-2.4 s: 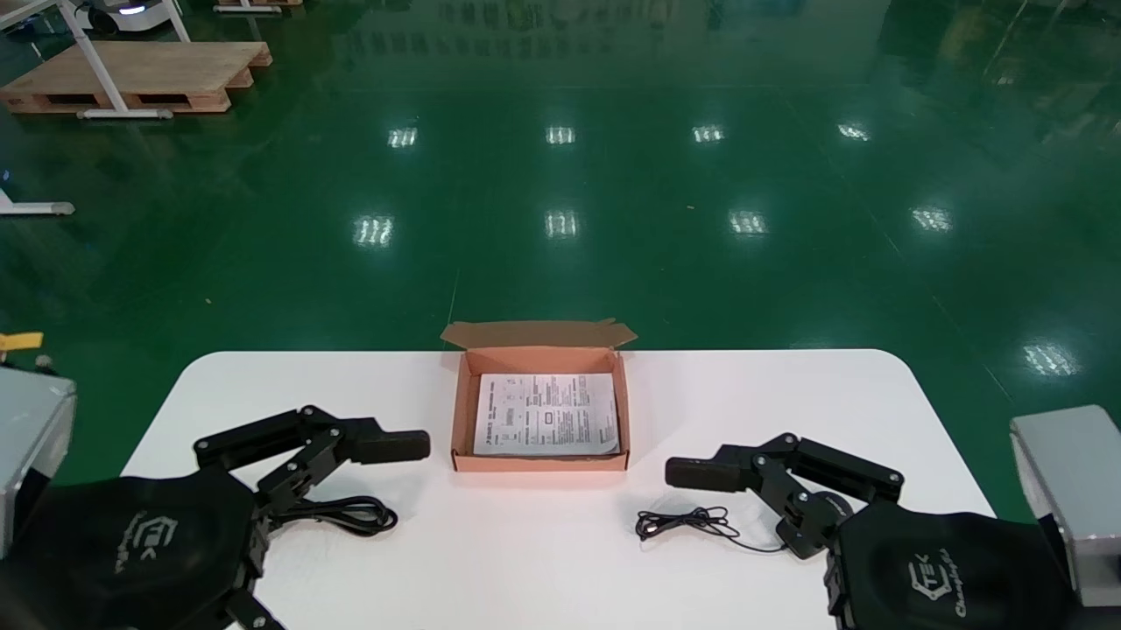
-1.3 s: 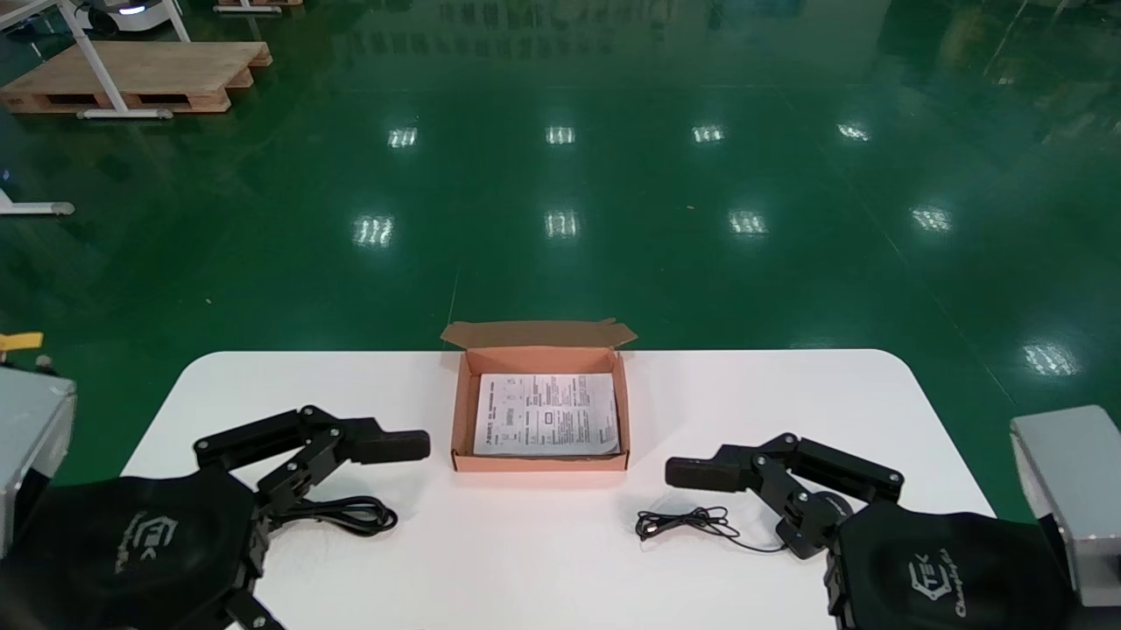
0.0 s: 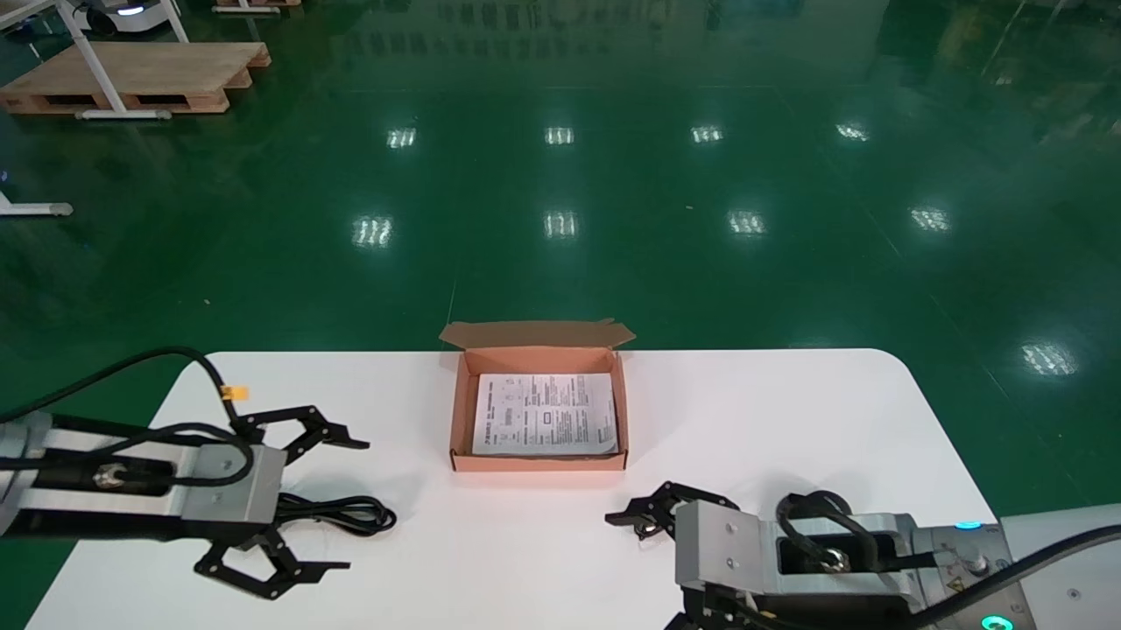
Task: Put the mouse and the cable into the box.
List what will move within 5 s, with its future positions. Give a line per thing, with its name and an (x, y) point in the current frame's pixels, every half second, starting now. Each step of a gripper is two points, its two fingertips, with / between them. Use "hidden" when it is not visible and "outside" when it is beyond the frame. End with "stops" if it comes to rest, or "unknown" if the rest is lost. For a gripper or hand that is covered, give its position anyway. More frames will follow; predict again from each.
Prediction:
robot's left gripper: (334, 562)/(355, 469) (305, 589)/(330, 506) (303, 560)/(324, 492) (312, 551)/(333, 485) (311, 554)/(333, 488) (311, 554)/(333, 488) (311, 554)/(333, 488) (311, 553)/(333, 488) (315, 549)/(334, 492) (322, 537)/(333, 505) (327, 526)/(331, 515)
robot's right gripper: outside/(617, 537) outside/(620, 535) outside/(631, 545) outside/(634, 553) (656, 577)/(668, 505) (672, 546)/(682, 481) (684, 545)/(692, 481) (687, 549)/(695, 485) (685, 544)/(691, 489) (683, 530)/(687, 500) (683, 520)/(684, 510)

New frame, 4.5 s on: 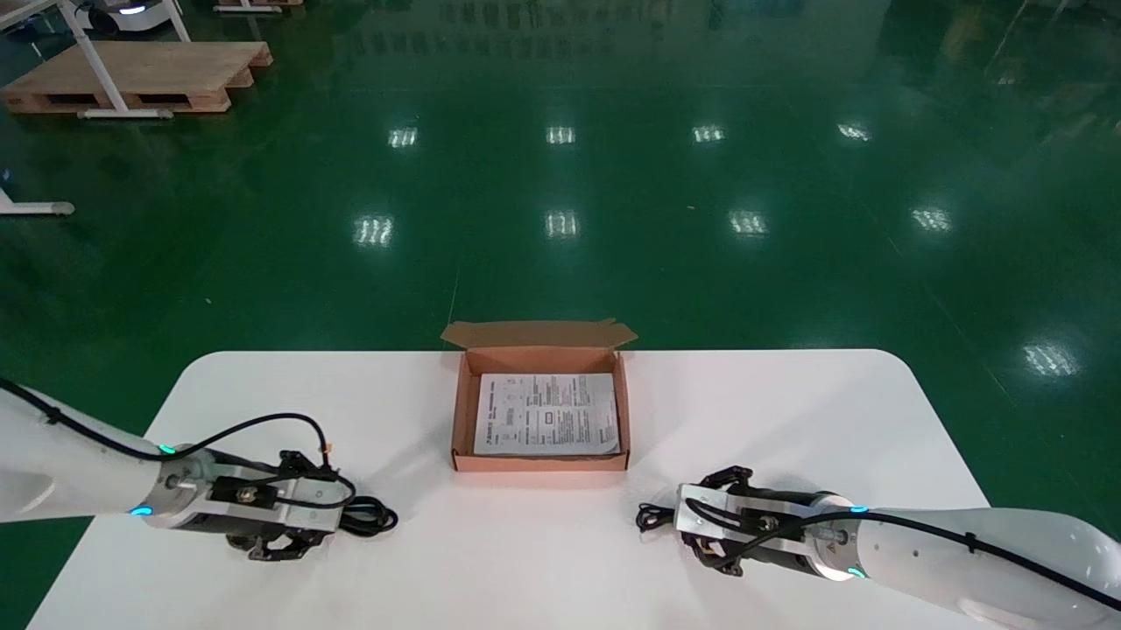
black coiled power cable: (319, 513) (320, 515) (303, 446) (397, 402) (490, 358) (517, 371) (522, 380) (501, 389) (501, 401) (497, 415) (505, 461)
black wired mouse: (820, 522) (820, 522) (835, 530) (861, 424) (886, 319) (853, 298) (825, 304) (832, 285) (820, 240) (827, 288) (825, 248)
robot's left gripper: (322, 537)/(333, 505) (327, 526)/(331, 515) (346, 450)/(347, 442) (501, 351)/(501, 344) (526, 356)/(526, 348) (545, 378)/(546, 371) (538, 378)/(539, 371) (537, 382)/(539, 366) (525, 388)/(529, 350) (490, 392)/(485, 338) (437, 363)/(426, 306)
robot's right gripper: (683, 530)/(687, 500) (683, 520)/(684, 510) (750, 441)/(751, 435) (835, 187)/(839, 182) (840, 161)/(844, 155) (840, 161)/(844, 156) (840, 161)/(844, 156) (840, 161)/(844, 156) (840, 161)/(844, 156) (840, 161)/(844, 156) (818, 169)/(822, 163)

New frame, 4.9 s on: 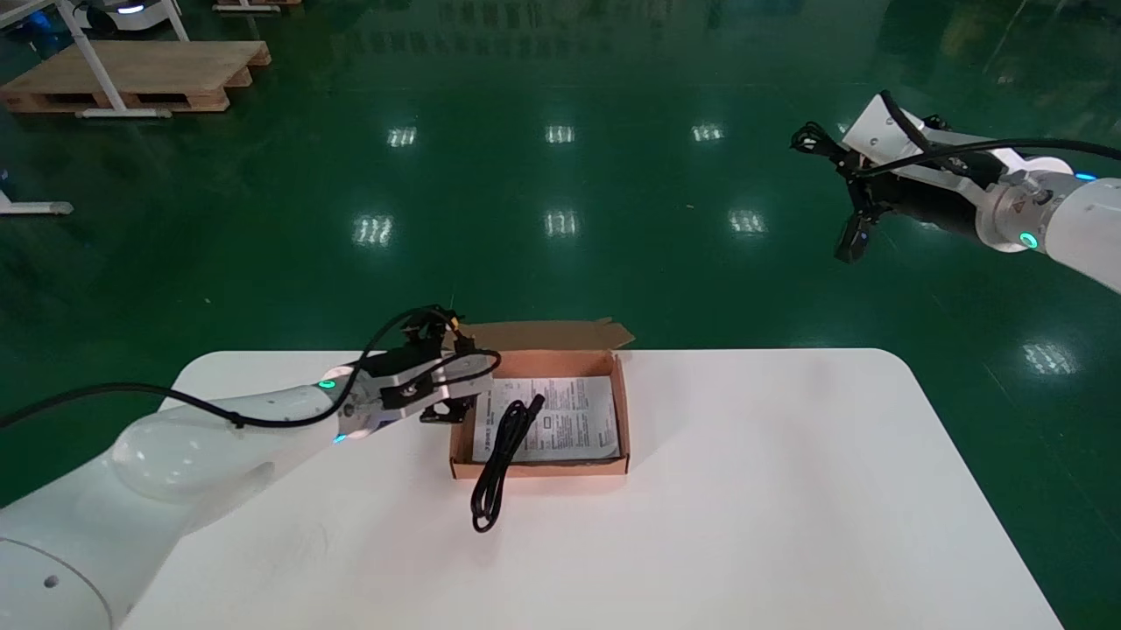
black wired mouse: (857, 231) (698, 318) (540, 404) (536, 418) (573, 310) hidden hidden hidden hidden (567, 401) (567, 401)
robot's left gripper: (457, 376)/(448, 320) (319, 313)/(298, 257) (271, 311)/(248, 254) (271, 311)/(248, 254) (271, 311)/(248, 254) (271, 311)/(248, 254) (271, 311)/(248, 254) (271, 311)/(248, 254) (283, 322)/(258, 266) (355, 366)/(320, 315) (416, 385)/(378, 333)
robot's right gripper: (831, 165)/(835, 159) (695, 218)/(697, 212) (536, 301)/(538, 295) (519, 331)/(520, 325) (518, 259)/(519, 253) (457, 315)/(457, 309) (508, 332)/(508, 327) (508, 336)/(509, 322) (523, 383)/(530, 346) (540, 460)/(564, 401) (554, 499)/(588, 428)

